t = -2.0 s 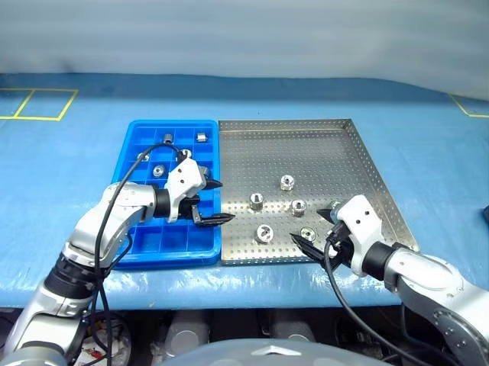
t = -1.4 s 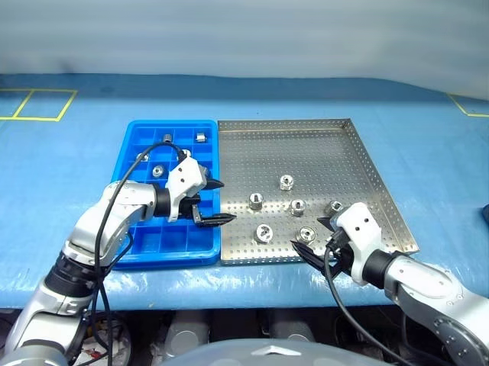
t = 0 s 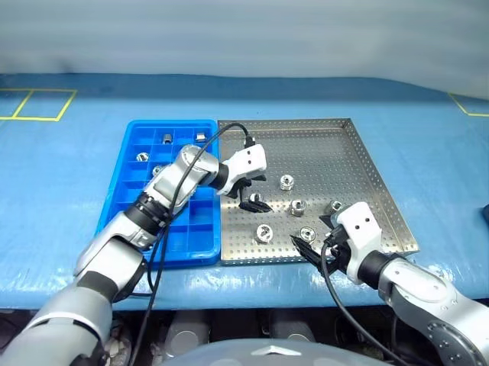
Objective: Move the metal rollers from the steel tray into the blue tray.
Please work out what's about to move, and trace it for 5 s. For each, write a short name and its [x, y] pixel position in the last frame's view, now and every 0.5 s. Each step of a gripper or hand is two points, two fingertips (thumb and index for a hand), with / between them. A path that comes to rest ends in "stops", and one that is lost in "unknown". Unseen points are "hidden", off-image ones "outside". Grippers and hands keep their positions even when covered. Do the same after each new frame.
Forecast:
metal roller: [257, 201] [253, 200] [251, 198] [221, 145] [170, 165] hidden hidden [138, 192] [135, 194] [131, 196] [131, 196]
metal roller: [287, 182] [282, 181] [281, 181] [284, 181] [299, 184] [301, 185] [300, 185] [292, 183] [287, 182] [283, 178] [272, 168]
metal roller: [264, 233] [261, 233] [260, 233] [263, 233] [274, 233] [276, 233] [275, 233] [269, 233] [264, 233] stops
metal roller: [334, 209] [330, 207] [329, 206] hidden [347, 215] [349, 217] [347, 216] [339, 211] [334, 208] stops
left gripper: [267, 179]/[273, 210] [258, 191]/[262, 213] [255, 194]/[257, 207] [226, 140]/[235, 151] [160, 162]/[173, 167] [140, 174]/[163, 175] [150, 164]/[195, 164] [245, 166]/[267, 185] [280, 169]/[296, 185] [280, 173]/[292, 185] [268, 164]/[281, 174]
right gripper: [290, 235]/[319, 217] [291, 235]/[322, 219] [290, 233]/[321, 217] [269, 223]/[296, 201] [244, 224]/[266, 198] [243, 225]/[266, 198] [253, 225]/[279, 202] [278, 231]/[307, 215] [285, 230]/[317, 216] [286, 228]/[318, 215] [278, 226]/[309, 211]

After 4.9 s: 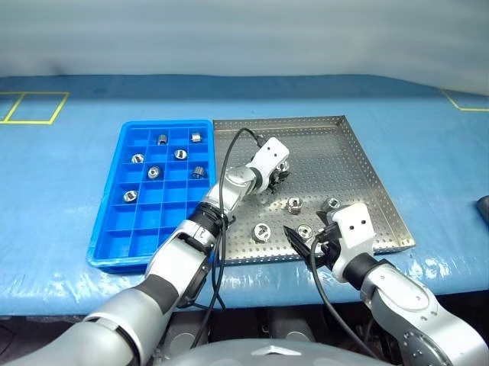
metal roller: [131, 196] hidden hidden hidden hidden hidden [134, 194] [131, 196] [146, 190] [161, 184] [179, 177]
metal roller: [282, 166] [233, 173] [185, 181] [173, 189] hidden hidden hidden [149, 213] [163, 209] [176, 204] [193, 198]
metal roller: [261, 233] hidden hidden hidden [280, 236] [274, 235] [264, 233] [261, 233] [221, 219] [181, 206] [157, 202]
metal roller: [294, 205] [305, 209] [316, 212] [321, 214] [319, 214] [309, 210] [298, 207] [294, 205] hidden hidden hidden
metal roller: [331, 207] [342, 213] [354, 219] [359, 222] [356, 222] [348, 216] [334, 209] [330, 207] [344, 215] [359, 224] [376, 236]
metal roller: [304, 233] hidden hidden hidden hidden hidden [306, 235] [303, 233] [313, 240] [323, 247] hidden
left gripper: [278, 162]/[290, 173] [228, 170]/[244, 178] [177, 177]/[197, 184] [170, 182]/[191, 191] [195, 166]/[221, 182] [244, 169]/[263, 197] [270, 201]/[267, 233] [267, 223]/[256, 255] [221, 212]/[223, 234] [176, 201]/[190, 212] [147, 198]/[168, 204]
right gripper: [283, 226]/[316, 212] [258, 226]/[283, 205] [232, 227]/[251, 198] [224, 227]/[243, 197] [234, 223]/[256, 196] [264, 236]/[290, 211] [285, 242]/[315, 223] [287, 240]/[319, 224] [260, 235]/[285, 212] [233, 231]/[250, 200] [213, 231]/[225, 195]

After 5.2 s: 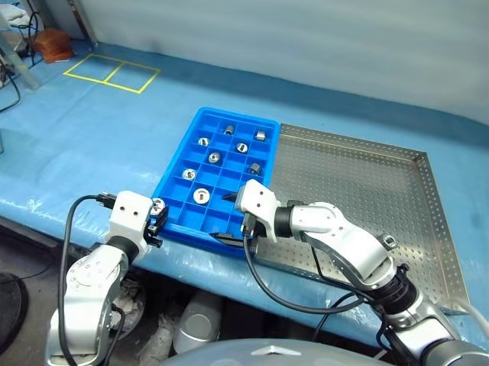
metal roller: [189, 175] [199, 172] [181, 176] [166, 181] [164, 182] [146, 190] [131, 197] [128, 198] [130, 197] [131, 197] hidden
metal roller: [202, 196] [211, 194] [194, 197] [178, 200] [178, 200] [160, 207] [146, 212] [144, 213] [146, 213] [147, 212] hidden
metal roller: [157, 207] [168, 197] [175, 196] [161, 197] [161, 198] [142, 206] [127, 212] [126, 213] [127, 213] [128, 212] hidden
metal roller: hidden hidden hidden [325, 217] [324, 217] [307, 211] [294, 206] [292, 205] [293, 205] [292, 202] [252, 187]
metal roller: [385, 243] [396, 252] [380, 238] [364, 227] [363, 227] [345, 216] [330, 207] [329, 206] [329, 206] [330, 207] [338, 211]
left gripper: [147, 202]/[167, 207] [159, 194]/[179, 200] [164, 189]/[188, 197] [145, 183]/[185, 192] [157, 172]/[197, 182] [222, 169]/[250, 188] [276, 170]/[294, 195] [290, 183]/[306, 206] [290, 191]/[303, 209] [289, 194]/[300, 208] [246, 181]/[261, 192]
right gripper: [209, 234]/[222, 197] [215, 232]/[229, 197] [230, 228]/[249, 196] [233, 227]/[251, 195] [238, 228]/[258, 198] [277, 230]/[305, 211] [307, 232]/[343, 221] [306, 227]/[343, 217] [303, 221]/[340, 210] [300, 215]/[337, 204] [278, 212]/[311, 197]

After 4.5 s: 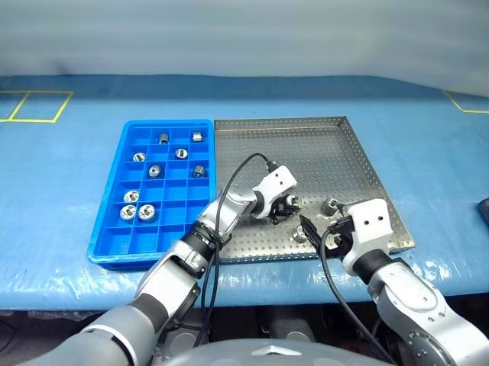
metal roller: [131, 197] hidden hidden hidden hidden hidden [138, 193] [139, 193] [139, 193] [138, 194] [154, 186]
metal roller: [147, 212] hidden hidden hidden hidden [164, 205] hidden [154, 208] [153, 208] [152, 209] [167, 203]
metal roller: [128, 212] hidden hidden hidden hidden hidden [134, 208] [135, 207] [135, 208] [134, 208] [149, 201]
metal roller: [292, 202] [252, 187] [212, 173] [191, 168] [192, 180] [191, 186] [182, 188] [184, 189] [184, 190] [183, 190] [198, 185]
metal roller: [330, 207] [338, 211] [345, 215] [350, 217] [349, 216] [346, 214] [336, 209] [337, 209] [335, 206] [328, 197] [273, 175]
metal roller: [301, 233] hidden hidden hidden hidden hidden [307, 235] [308, 235] [308, 235] [307, 234] [320, 242]
left gripper: [289, 194]/[300, 208] [246, 181]/[261, 192] [204, 167]/[222, 176] [181, 161]/[201, 169] [179, 166]/[206, 174] [196, 154]/[229, 169] [251, 164]/[274, 194] [267, 191]/[290, 220] [270, 195]/[295, 224] [258, 185]/[287, 210] [206, 176]/[239, 191]
right gripper: [300, 215]/[337, 204] [278, 212]/[311, 197] [256, 209]/[285, 190] [243, 207]/[270, 185] [248, 206]/[276, 186] [267, 206]/[297, 188] [307, 208]/[342, 200] [313, 200]/[348, 195] [321, 200]/[347, 198] [319, 195]/[337, 192] [266, 181]/[280, 168]

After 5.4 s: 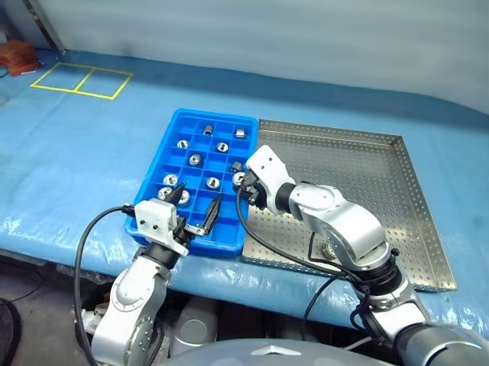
metal roller: [170, 180] [189, 175] [197, 173] [170, 182] [140, 194] [140, 194] [143, 192] [155, 187] [183, 178] [209, 173] [215, 172]
metal roller: [182, 197] [199, 193] [206, 191] [182, 199] [155, 209] [155, 209] [157, 208] [169, 204] [194, 196] [216, 191] [222, 191]
metal roller: [165, 194] [184, 188] [191, 187] [165, 196] [137, 208] [136, 209] [139, 207] [151, 202] [177, 191] [202, 185] [209, 184]
metal roller: [213, 183] [231, 181] [238, 181] [213, 185] [186, 190] [185, 190] [188, 189] [199, 187] [225, 183] [249, 183] [255, 183]
metal roller: [240, 180] [240, 195] [255, 207] [244, 207] hidden hidden hidden [216, 209] hidden hidden hidden
metal roller: [330, 251] hidden [355, 267] [335, 252] [310, 237] [311, 237] [310, 227] [293, 188] [240, 192] [232, 208] [233, 222]
left gripper: [185, 182]/[221, 194] [186, 188]/[220, 199] [198, 181]/[232, 197] [228, 185]/[259, 208] [237, 189]/[267, 213] [240, 192]/[269, 216] [232, 194]/[262, 217] [200, 193]/[232, 214] [164, 202]/[199, 220] [159, 202]/[196, 220] [167, 200]/[203, 219]
right gripper: [235, 188]/[247, 173] [235, 202]/[246, 188] [258, 204]/[270, 183] [292, 202]/[323, 193] [297, 220]/[331, 219] [297, 232]/[324, 231] [302, 228]/[319, 221] [282, 192]/[299, 180] [231, 197]/[248, 185] [223, 215]/[241, 201] [223, 227]/[241, 212]

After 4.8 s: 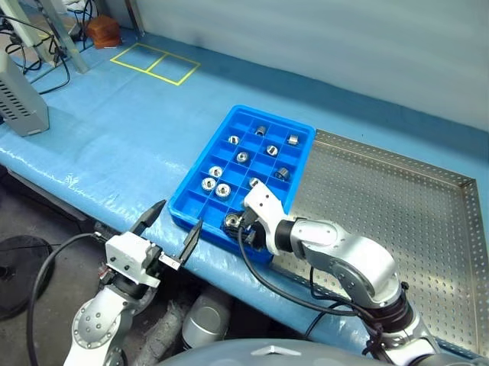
metal roller: [222, 191] [222, 191] [222, 191] [222, 191] [222, 191] [222, 192] [222, 192] [222, 192] [222, 193] [222, 194] [226, 176]
metal roller: [209, 184] [209, 184] [209, 184] [208, 184] [207, 184] [207, 185] [207, 183] [207, 180] [213, 168] [221, 175] [232, 163]
left gripper: [166, 200]/[202, 219] [168, 201]/[204, 220] [171, 201]/[206, 222] [173, 202]/[209, 222] [178, 204]/[212, 224] [182, 206]/[216, 227] [185, 207]/[218, 228] [186, 208]/[219, 230] [187, 209]/[220, 232] stops
right gripper: [223, 228]/[241, 214] [222, 226]/[241, 208] [221, 225]/[241, 203] [222, 226]/[242, 204] [222, 226]/[243, 205] stops
human hand: outside outside [241, 168]/[238, 163] [205, 191]/[201, 180] [204, 191]/[200, 179] [204, 190]/[199, 177] [203, 192]/[198, 177] [203, 190]/[199, 177] [208, 179]/[205, 169] [218, 187]/[212, 173] [228, 173]/[222, 160]

